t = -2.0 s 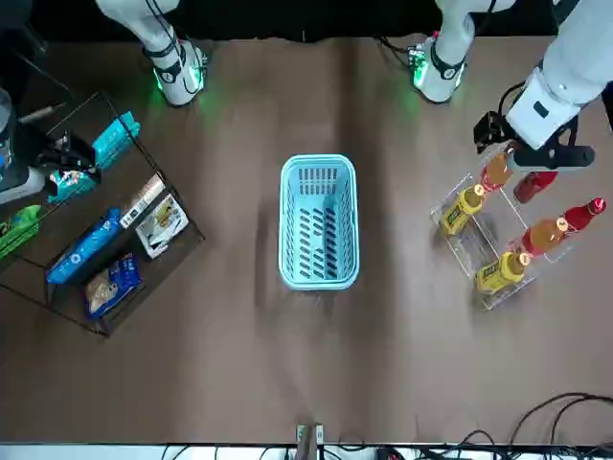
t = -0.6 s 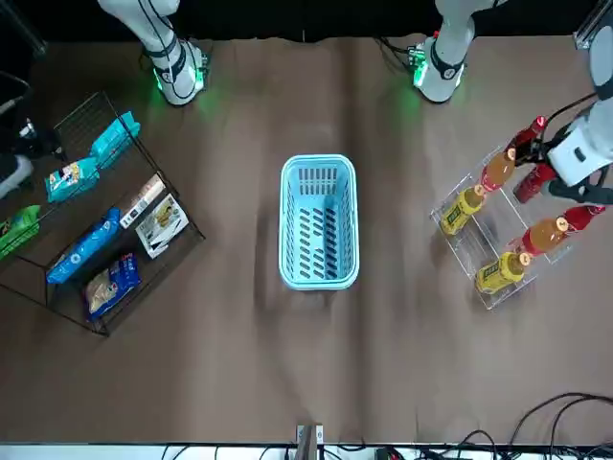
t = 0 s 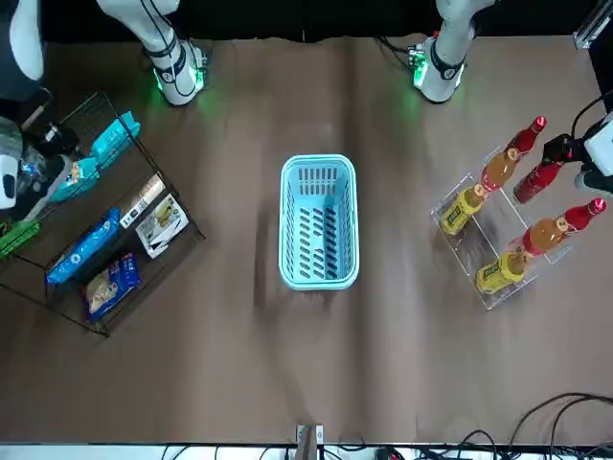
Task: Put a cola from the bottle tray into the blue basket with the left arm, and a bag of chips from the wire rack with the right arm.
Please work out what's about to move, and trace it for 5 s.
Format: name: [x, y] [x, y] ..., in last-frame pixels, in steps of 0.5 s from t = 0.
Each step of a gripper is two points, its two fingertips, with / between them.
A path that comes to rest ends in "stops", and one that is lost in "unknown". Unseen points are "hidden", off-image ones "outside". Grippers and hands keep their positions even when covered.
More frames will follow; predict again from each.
red cola bottle: [538, 179] [538, 179] [538, 179] [541, 179] [543, 178] [543, 177] [518, 172] [467, 170] [401, 172] [358, 176] [343, 182]
teal bag of chips: [73, 179] [75, 177] [77, 175] [76, 174] [76, 172] [75, 170] [69, 163] [77, 160] [119, 161] [159, 171] [198, 189]
left gripper: [75, 172]/[80, 153] [74, 176]/[81, 156] [73, 180]/[82, 159] [71, 178]/[79, 161] [70, 176]/[76, 162] [68, 174]/[73, 163] [61, 164]/[65, 155] [68, 159]/[72, 151] [110, 160]/[114, 153] [150, 168]/[154, 160] [190, 187]/[193, 179]
right gripper: [546, 157]/[559, 169] [548, 155]/[560, 167] [550, 153]/[561, 166] [554, 153]/[564, 164] [558, 152]/[567, 163] [559, 151]/[568, 161] [531, 147]/[540, 156] [472, 150]/[481, 158] [398, 157]/[409, 163] [353, 163]/[363, 169] [337, 173]/[348, 178]

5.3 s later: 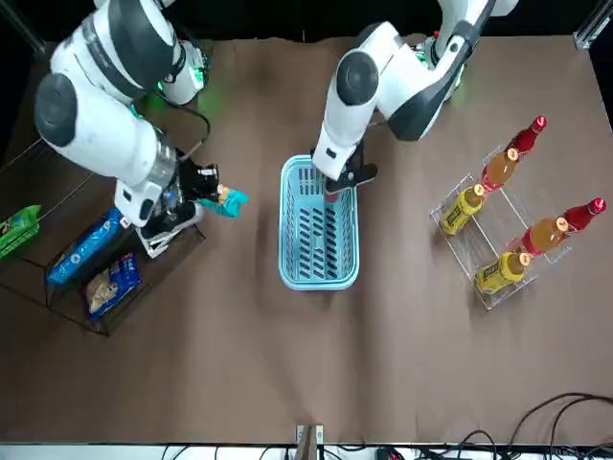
red cola bottle: [332, 187] hidden hidden hidden hidden [324, 212] stops
teal bag of chips: [223, 201] [252, 206] [263, 211] [268, 216] [277, 222] [297, 234] [308, 253] [314, 263] [312, 255] [311, 249] [311, 249]
left gripper: [216, 199]/[219, 191] [246, 205]/[249, 196] [256, 210]/[259, 201] [261, 214]/[264, 206] [269, 219]/[272, 211] [288, 229]/[292, 222] [300, 243]/[307, 234] [294, 249]/[302, 237] [256, 239]/[260, 222] [205, 224]/[205, 203] [119, 197]/[113, 173]
right gripper: [327, 180]/[337, 184] [318, 193]/[330, 197] [316, 197]/[330, 201] [322, 201]/[339, 206] [335, 206]/[353, 213] [371, 193]/[389, 202] [416, 179]/[434, 187] [452, 168]/[470, 176] [475, 160]/[493, 167] [492, 156]/[510, 161] [492, 171]/[509, 174]

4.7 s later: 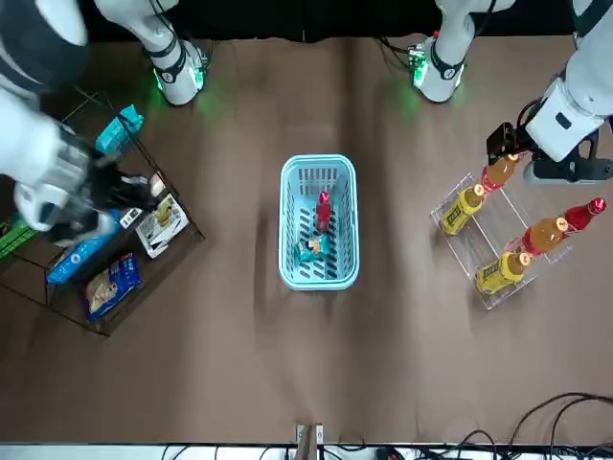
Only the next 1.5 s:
left gripper: [154, 208]/[153, 186] [101, 201]/[94, 176] [85, 203]/[77, 179] [85, 200]/[79, 179]
right gripper: [490, 162]/[508, 167] [493, 174]/[510, 176] stops

